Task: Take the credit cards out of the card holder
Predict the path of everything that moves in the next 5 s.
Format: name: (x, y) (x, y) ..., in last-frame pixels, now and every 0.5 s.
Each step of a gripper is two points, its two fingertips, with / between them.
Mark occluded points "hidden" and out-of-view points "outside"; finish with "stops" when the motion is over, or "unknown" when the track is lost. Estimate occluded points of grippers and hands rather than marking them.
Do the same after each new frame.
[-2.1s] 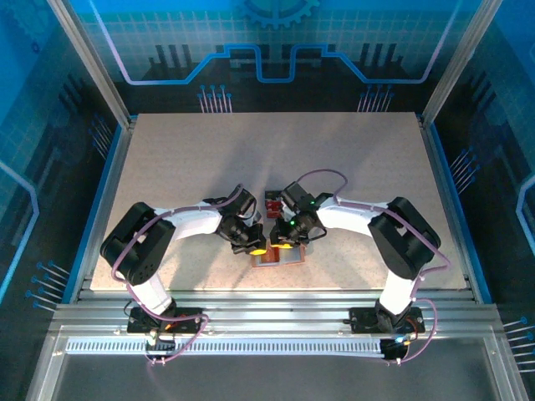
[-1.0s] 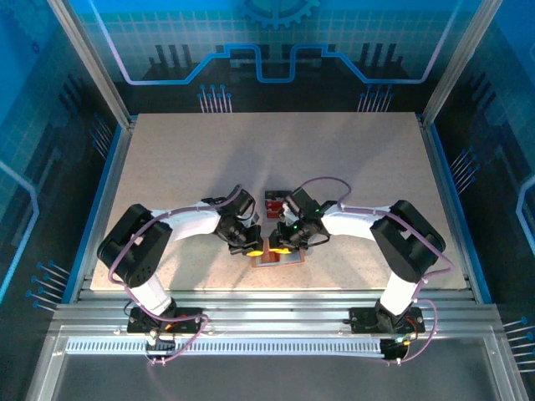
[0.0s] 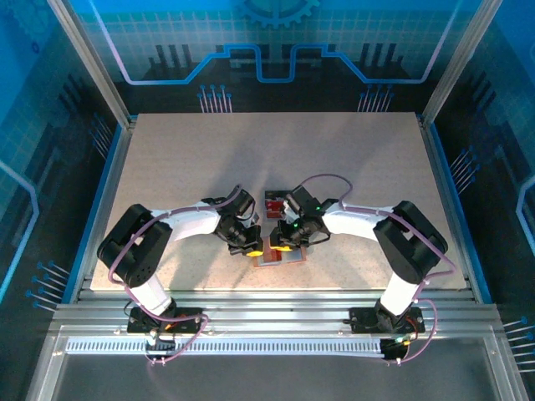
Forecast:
red VIP card: (273, 249) (272, 249) (272, 250) (271, 250) (270, 250) (269, 251) (279, 249) (285, 249) stops
robot's right gripper: (272, 246)/(277, 248) (276, 244)/(282, 245) (276, 247)/(282, 248) (276, 247)/(280, 249) (276, 247)/(279, 248) (277, 248)/(278, 248) (287, 246)/(287, 246) (294, 246)/(294, 246) (292, 244)/(294, 245) (287, 245)/(290, 246) (288, 243)/(288, 243)

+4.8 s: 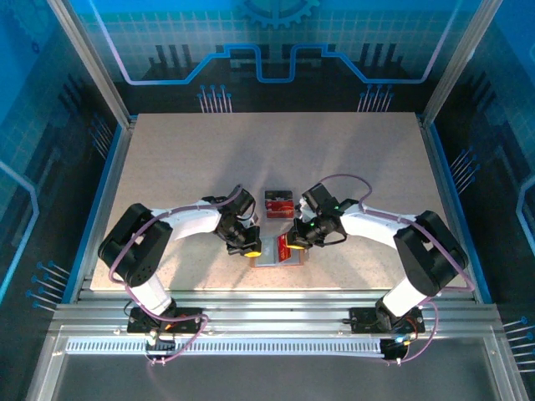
red VIP card: (284, 247) (284, 241) (280, 224) (282, 211) (283, 201) (282, 202) (281, 203) (280, 205) (280, 206) stops
robot's left gripper: (258, 254)/(258, 254) (256, 254)/(257, 254) (257, 244)/(259, 244) (246, 234)/(251, 233) (237, 236)/(243, 234) (234, 235)/(241, 233) (232, 235)/(239, 232) (231, 235)/(238, 233) (231, 236)/(238, 234) (230, 237)/(237, 235) (236, 238)/(242, 235)
robot's right gripper: (288, 245)/(289, 245) (288, 240)/(288, 240) (285, 224)/(285, 224) (291, 208)/(291, 208) (287, 196)/(287, 196) (282, 198)/(282, 198) (284, 203)/(284, 203) (282, 205)/(282, 205) (281, 206)/(281, 205) (282, 206)/(282, 202) (280, 202)/(281, 196)

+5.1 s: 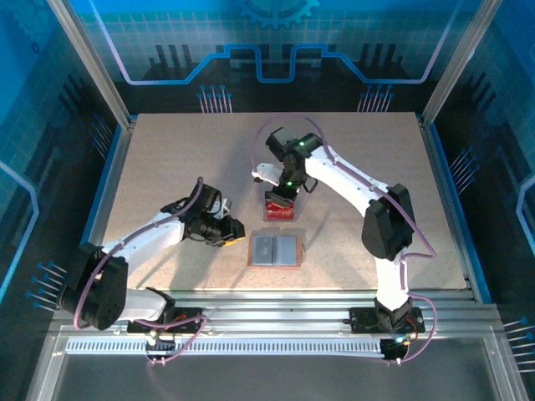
robot's left gripper: (238, 239)/(244, 236) (245, 239)/(247, 238) (250, 244)/(251, 244) (250, 251)/(251, 250) (249, 253)/(250, 253) (249, 253)/(250, 253) (249, 254)/(250, 253) (253, 250)/(253, 250) (259, 247)/(259, 247) stops
robot's right gripper: (279, 203)/(281, 197) (269, 225)/(274, 223) (264, 237)/(267, 237) (260, 242)/(262, 242) (255, 248)/(258, 248) (255, 250)/(260, 251) (259, 251)/(265, 252) (265, 252)/(270, 252) (266, 252)/(271, 252) (269, 250)/(276, 250) (270, 250)/(281, 249)

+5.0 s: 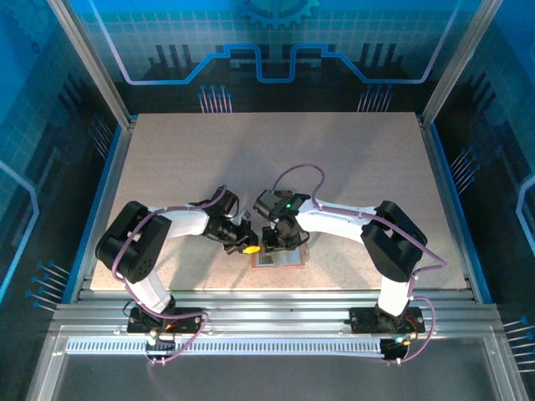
robot's right gripper: (270, 250)/(281, 249) (273, 251)/(286, 249) (269, 254)/(274, 254) (267, 256)/(271, 256) (274, 256)/(278, 256) (274, 254)/(284, 255) (274, 249)/(289, 249) (286, 248)/(292, 248) (288, 253)/(288, 253) (293, 250)/(296, 250) (302, 249)/(309, 249)

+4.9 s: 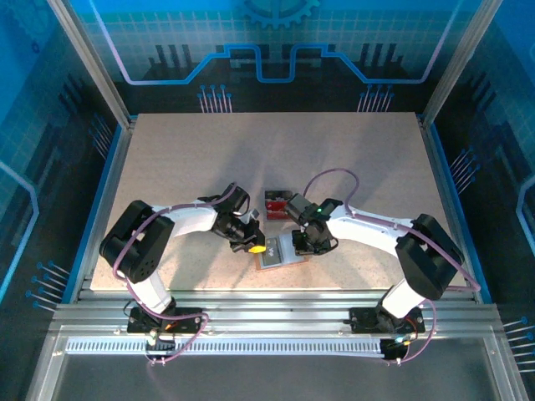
robot's right gripper: (302, 252)/(308, 252) (290, 242)/(296, 242) (279, 251)/(283, 252) (280, 257)/(284, 258) (277, 253)/(282, 254) (272, 247)/(275, 248) (272, 248)/(276, 249) (272, 250)/(276, 251) (274, 250)/(278, 251) stops

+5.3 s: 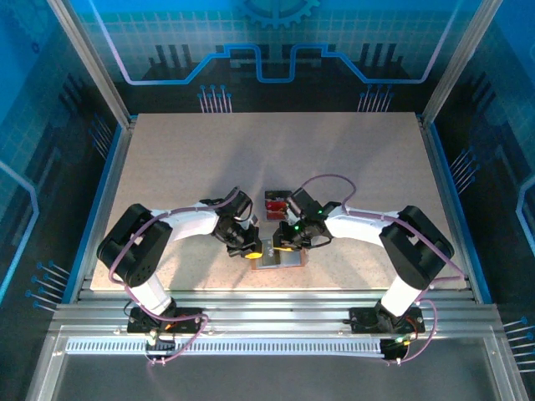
black VIP card: (271, 252) (271, 252) (271, 252) (271, 252) (272, 252) (277, 251) (282, 250) stops
robot's right gripper: (276, 246)/(280, 247) (277, 251)/(282, 252) (277, 252)/(281, 253) (276, 251)/(279, 252) (278, 252)/(279, 252) (286, 249)/(286, 249) (292, 249)/(292, 249) (293, 248)/(293, 248) (288, 250)/(290, 250) (287, 250)/(288, 250) (289, 242)/(289, 242)

